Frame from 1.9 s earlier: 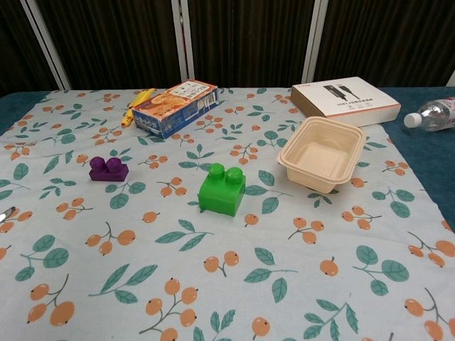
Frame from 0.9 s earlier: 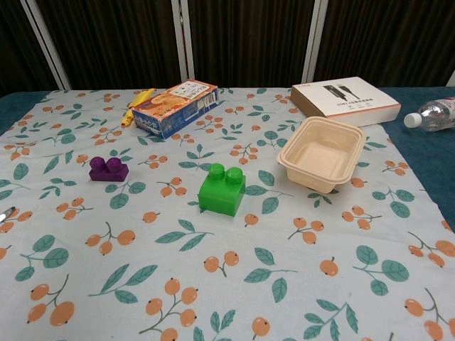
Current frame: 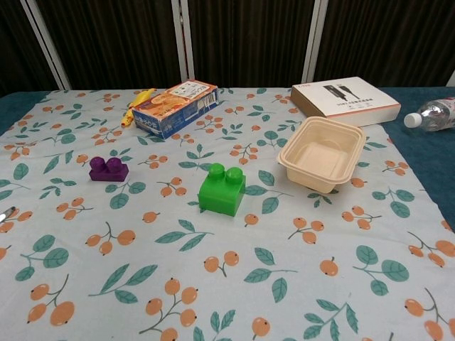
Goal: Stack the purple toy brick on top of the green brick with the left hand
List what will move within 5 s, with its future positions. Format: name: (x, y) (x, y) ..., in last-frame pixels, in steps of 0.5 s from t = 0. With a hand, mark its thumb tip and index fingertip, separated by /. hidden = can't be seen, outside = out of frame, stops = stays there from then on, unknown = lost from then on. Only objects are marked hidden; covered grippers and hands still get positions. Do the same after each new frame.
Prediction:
five-fingered robot hand: outside (4, 148)/(15, 104) (50, 166)/(65, 124) (80, 173)/(94, 134) (103, 184)/(117, 146) (114, 187)/(126, 155) (117, 186)/(128, 160) (119, 181)/(128, 159) (113, 182)/(122, 158) stops

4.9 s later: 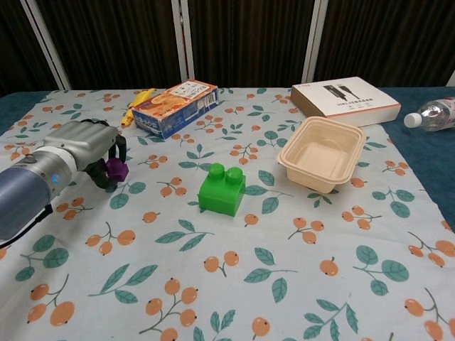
purple toy brick: (109, 170) (109, 170) (110, 171) (111, 169) (114, 153) (183, 112) (214, 125) (224, 141) (225, 151) (221, 155) (223, 160)
five-fingered robot hand: (115, 183)/(122, 161) (117, 180)/(124, 162) (119, 181)/(124, 161) (121, 179)/(125, 158) (124, 162)/(128, 142) (193, 122)/(198, 100) (224, 136)/(231, 114) (233, 152)/(242, 130) (234, 163)/(243, 141) (232, 167)/(240, 146) (232, 172)/(241, 151)

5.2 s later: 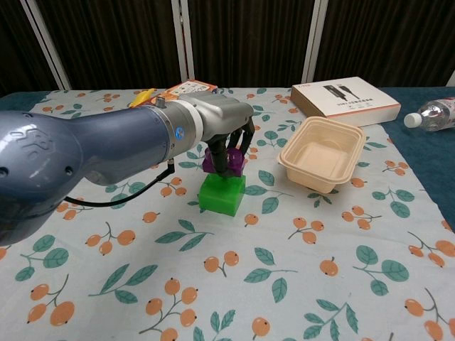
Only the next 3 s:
purple toy brick: (223, 162) (224, 165) (222, 169) (222, 172) (218, 171) (215, 168) (215, 168)
green toy brick: (222, 190) (221, 190) (220, 191) (219, 191) (217, 190) (213, 188) (213, 188)
five-fingered robot hand: (232, 174)/(242, 153) (232, 177)/(242, 156) (230, 181)/(240, 161) (230, 185)/(240, 163) (223, 183)/(237, 153) (188, 165)/(225, 106) (117, 127)/(164, 63)

